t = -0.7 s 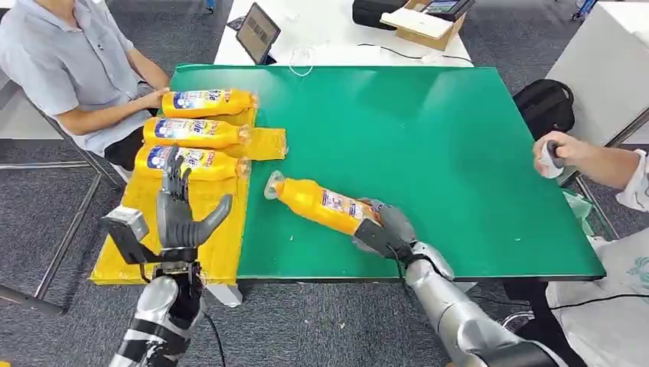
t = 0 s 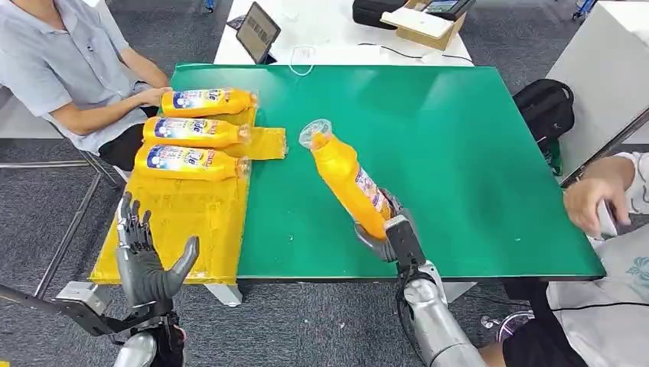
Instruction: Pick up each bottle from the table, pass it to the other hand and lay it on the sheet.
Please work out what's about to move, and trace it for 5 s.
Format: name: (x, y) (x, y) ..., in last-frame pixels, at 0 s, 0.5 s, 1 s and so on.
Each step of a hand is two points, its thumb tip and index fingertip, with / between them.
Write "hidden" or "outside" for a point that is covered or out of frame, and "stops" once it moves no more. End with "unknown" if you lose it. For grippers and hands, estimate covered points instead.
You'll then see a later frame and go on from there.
orange juice bottle: (352, 185) (299, 210) (246, 235) (232, 240) (230, 237) (231, 212) (210, 170) (191, 184) (201, 201) (203, 203) (205, 204)
left robot hand: (194, 238)/(148, 212) (228, 248)/(196, 213) (263, 258)/(245, 214) (266, 262)/(251, 219) (262, 259)/(249, 219) (261, 233)/(241, 197) (231, 189)/(193, 157) (215, 192)/(201, 163) (210, 199)/(212, 174) (207, 190)/(195, 164) (204, 181)/(177, 153)
right robot hand: (357, 229)/(380, 190) (318, 249)/(326, 207) (280, 270)/(272, 224) (266, 281)/(255, 225) (261, 285)/(251, 218) (274, 268)/(266, 211) (292, 264)/(284, 214) (292, 270)/(284, 220) (304, 272)/(300, 221) (311, 260)/(327, 206) (319, 249)/(355, 191)
left hand of person in blue shirt: (170, 89)/(167, 99) (170, 89)/(167, 99) (169, 89)/(166, 99) (169, 89)/(166, 99) (169, 89)/(165, 99) (169, 89)/(166, 99) (168, 89)/(165, 99) (168, 89)/(165, 99) (174, 86)/(172, 96) (204, 70)/(205, 78) (233, 54)/(238, 60)
right hand of person in white shirt: (624, 220)/(595, 232) (634, 249)/(615, 267) (645, 277)/(634, 301) (647, 270)/(635, 294) (645, 246)/(626, 268) (635, 210)/(593, 227) (623, 191)/(586, 209) (608, 177)/(586, 195) (602, 174)/(580, 191) (610, 166)/(592, 182) (617, 158)/(603, 173)
left hand of person in white shirt: outside outside outside outside outside (628, 301)/(605, 320) (558, 267)/(534, 282) (531, 266)/(497, 272) (536, 246)/(504, 253) outside outside

